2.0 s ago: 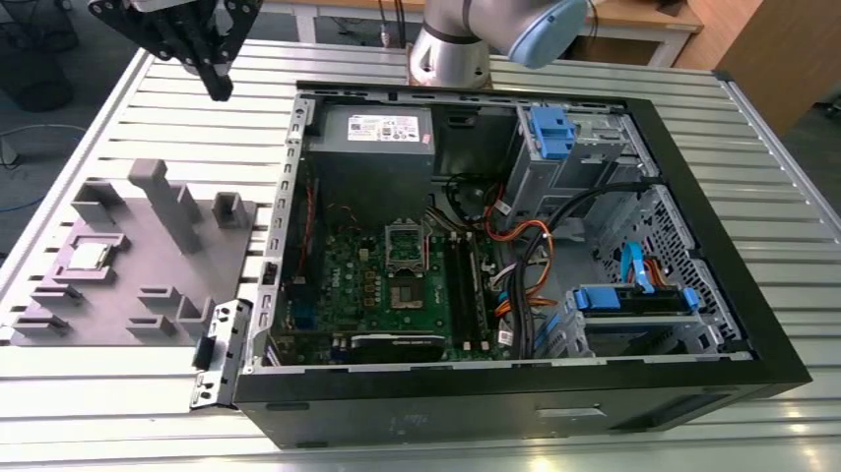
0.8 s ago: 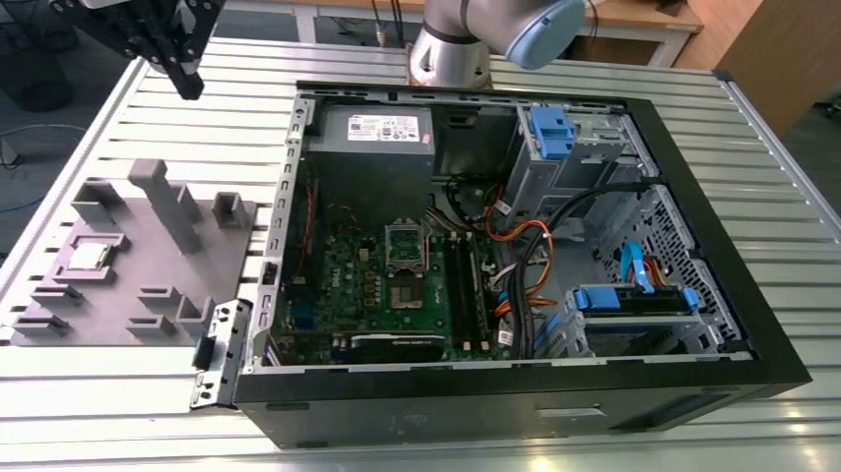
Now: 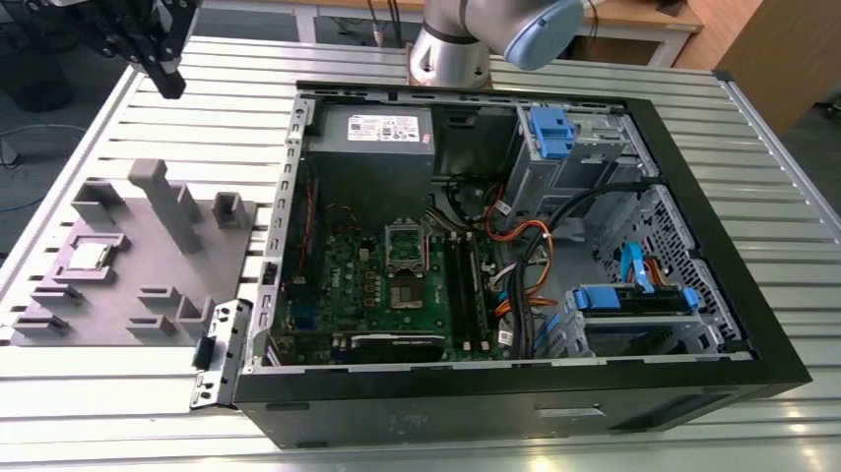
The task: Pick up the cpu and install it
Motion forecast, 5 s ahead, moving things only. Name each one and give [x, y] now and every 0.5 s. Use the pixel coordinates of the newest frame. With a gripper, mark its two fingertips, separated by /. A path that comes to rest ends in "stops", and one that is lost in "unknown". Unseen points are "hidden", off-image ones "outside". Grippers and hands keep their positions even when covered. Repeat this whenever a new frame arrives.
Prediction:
gripper: [181, 105]/[180, 105] [170, 105]/[169, 105] [158, 105]/[158, 105] [147, 104]/[146, 104] [135, 104]/[134, 104] [120, 104]/[120, 104] [109, 104]/[108, 104] [97, 103]/[96, 103] [85, 103]/[84, 103] [73, 103]/[73, 103] [61, 103]/[61, 103]

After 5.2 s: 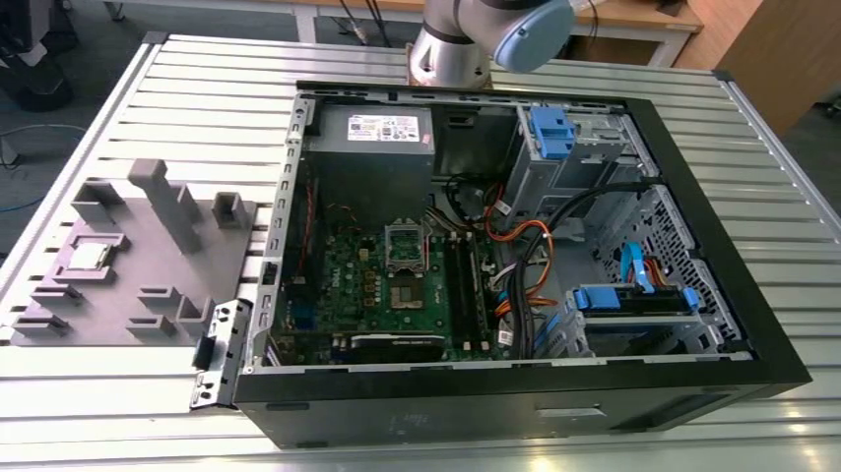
gripper: [56, 103]/[56, 103] [47, 102]/[46, 102] [55, 103]/[54, 103] [55, 103]/[54, 103] [55, 103]/[55, 103] [53, 103]/[52, 103] [51, 103]/[51, 103] [39, 105]/[39, 105] [24, 105]/[24, 105] stops

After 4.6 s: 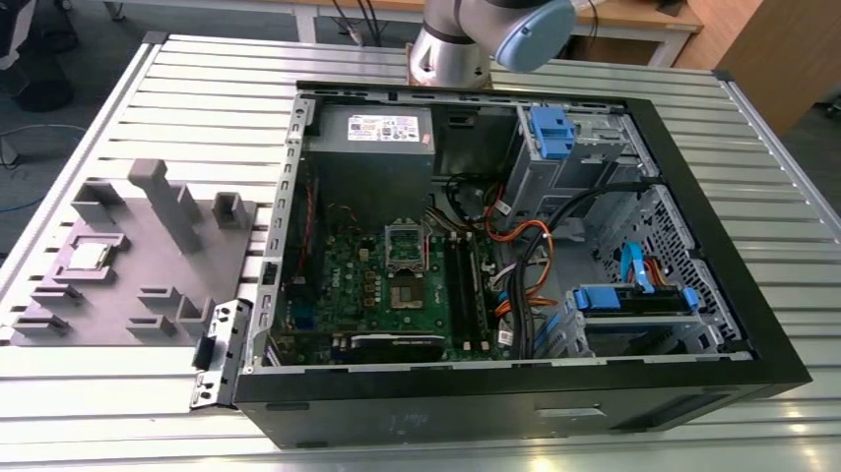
gripper: [21, 105]/[21, 105] [21, 109]/[20, 109] [18, 122]/[18, 122] [19, 138]/[18, 138] [23, 149]/[23, 149] [29, 158]/[28, 158] [32, 162]/[31, 162] [32, 163]/[32, 163] [31, 168]/[30, 168] [33, 177]/[32, 177] [36, 182]/[35, 182]

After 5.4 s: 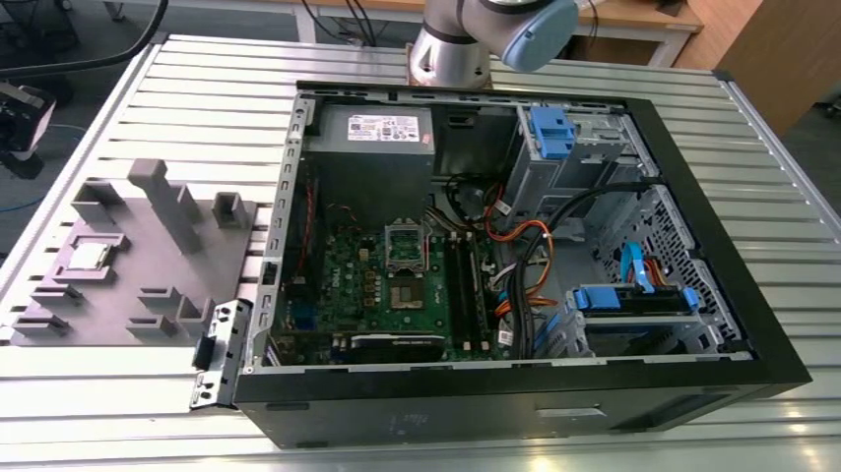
gripper: [40, 187]/[39, 187] [42, 191]/[42, 191] [47, 199]/[46, 198] [48, 203]/[47, 203] [49, 209]/[48, 209] [50, 209]/[49, 209] [50, 210]/[49, 210] [52, 211]/[51, 211] [53, 212]/[52, 212] stops

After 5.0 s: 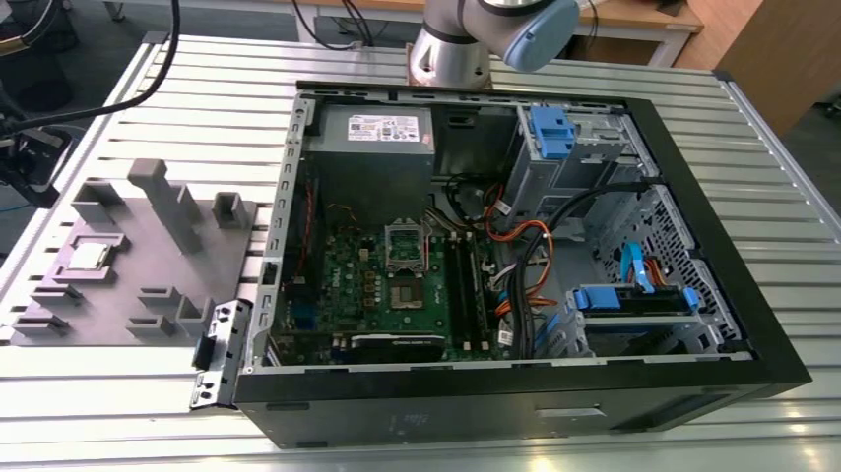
gripper: [56, 216]/[56, 216] [57, 217]/[57, 217] [62, 222]/[61, 222] [64, 227]/[63, 227] [67, 232]/[67, 232] [71, 237]/[71, 237] [75, 241]/[74, 241] [78, 244]/[77, 244] [82, 248]/[81, 248] [84, 251]/[84, 251] [87, 254]/[86, 254]

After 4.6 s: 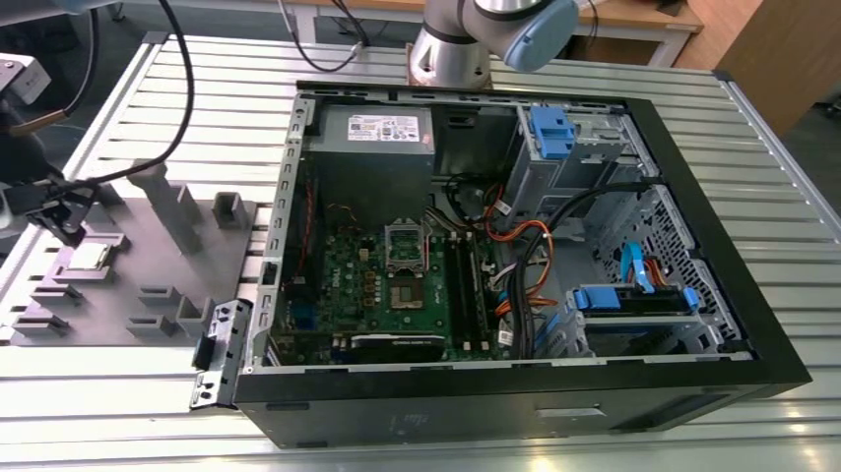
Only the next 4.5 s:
gripper: [85, 252]/[84, 252] [87, 255]/[87, 255] [88, 256]/[88, 256] [89, 256]/[88, 256] [94, 256]/[82, 255] [102, 256]/[74, 255] [109, 256]/[64, 253] [111, 258]/[67, 255] [114, 261]/[70, 259] [117, 264]/[72, 264]

